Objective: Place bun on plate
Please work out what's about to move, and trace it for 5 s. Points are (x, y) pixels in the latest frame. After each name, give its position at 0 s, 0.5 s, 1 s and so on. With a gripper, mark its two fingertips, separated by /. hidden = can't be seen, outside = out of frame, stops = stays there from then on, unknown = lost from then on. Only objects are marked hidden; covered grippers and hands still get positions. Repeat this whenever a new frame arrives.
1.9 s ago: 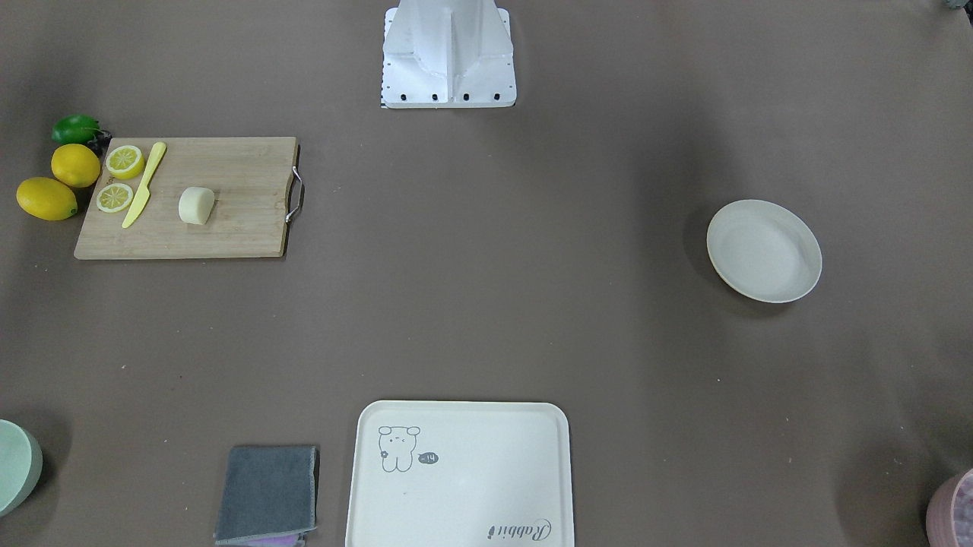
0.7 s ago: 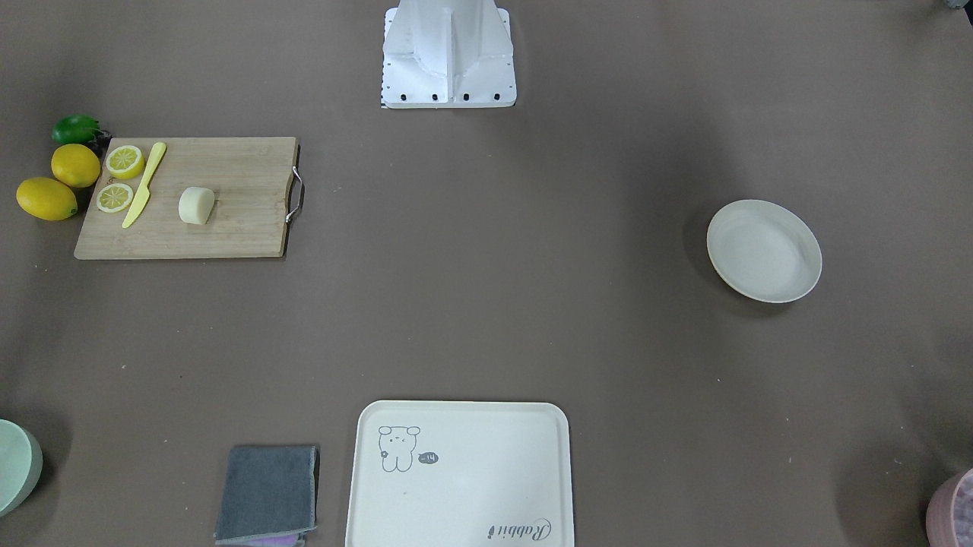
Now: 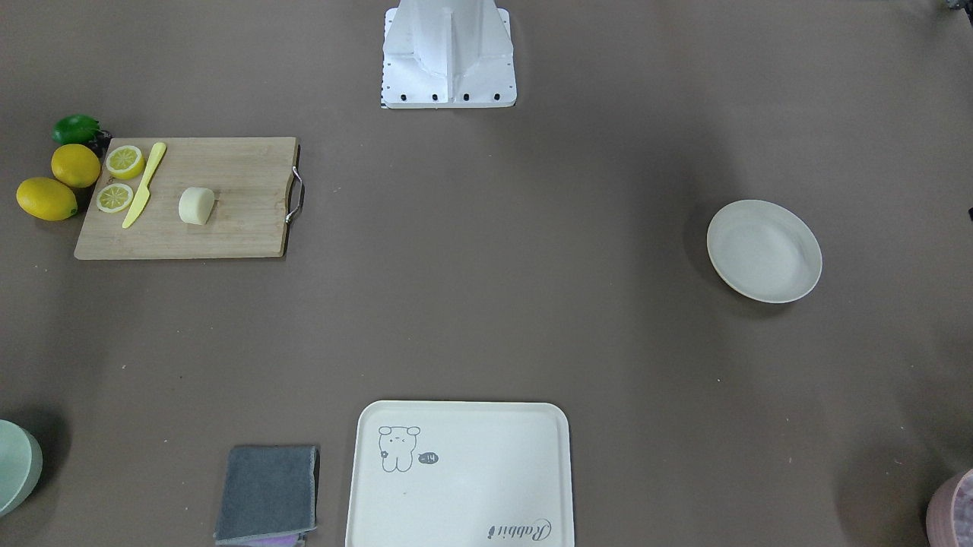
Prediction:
round white plate: (765, 251) (765, 251) (765, 251) (765, 251) (758, 253) (748, 256) (671, 257) (540, 258) (478, 259) (452, 260) (445, 260)
robot's left gripper: outside (947, 264)/(894, 245) (880, 275)/(836, 259) (847, 269)/(807, 254) (828, 266)/(796, 253) (802, 263)/(795, 260) (755, 277)/(752, 276) (596, 270)/(594, 270) (504, 253)/(502, 252) (519, 257)/(492, 248) (624, 281)/(581, 271)
robot's right gripper: outside (51, 214)/outside (86, 215)/(22, 223) (88, 214)/(24, 222) (87, 211)/(24, 219) (87, 210)/(23, 219) (88, 210)/(25, 219) (90, 212)/(26, 220) (90, 212)/(26, 220) (96, 213)/(34, 219) (147, 212)/(90, 212)

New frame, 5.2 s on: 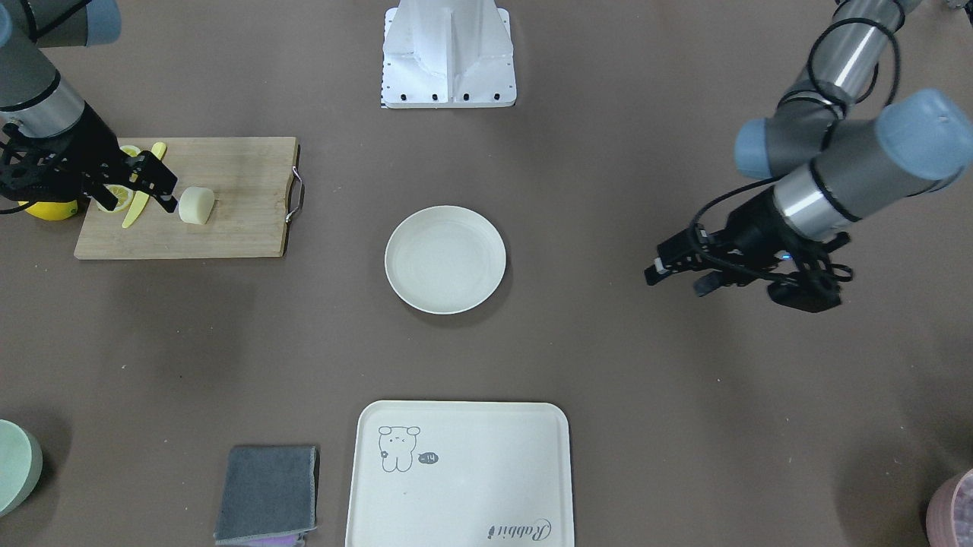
pale steamed bun: (196, 205) (196, 205) (196, 205) (196, 205) (222, 211) (247, 217) (274, 223) (360, 227) (411, 240) (445, 260) (454, 265)
robot's left gripper: (688, 291)/(643, 280) (893, 327)/(835, 313) outside/(911, 314) outside/(913, 313) outside/(913, 313) outside/(921, 313) outside outside outside outside outside
robot's right gripper: (171, 210)/(115, 208) (207, 207)/(154, 201) (217, 207)/(165, 201) (220, 214)/(175, 210) (216, 218)/(195, 217) (228, 220)/(222, 220) (281, 232)/(274, 232) (355, 230)/(349, 230) (444, 249)/(431, 248) (468, 251)/(428, 246) (475, 251)/(421, 244)

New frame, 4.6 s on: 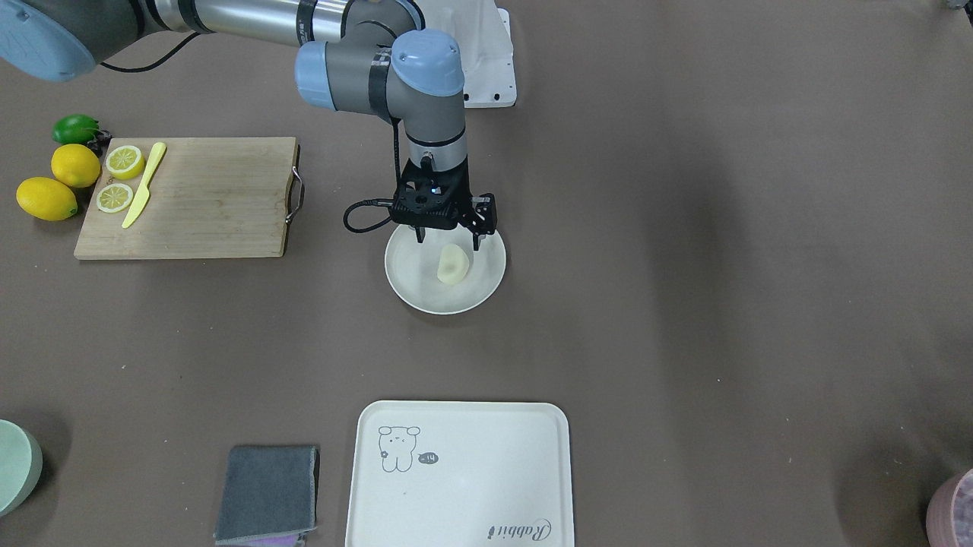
robot's right gripper: (472, 249)/(424, 243) (470, 256)/(415, 249) (381, 289)/(321, 281) (206, 299)/(136, 297) outside outside outside outside outside outside outside

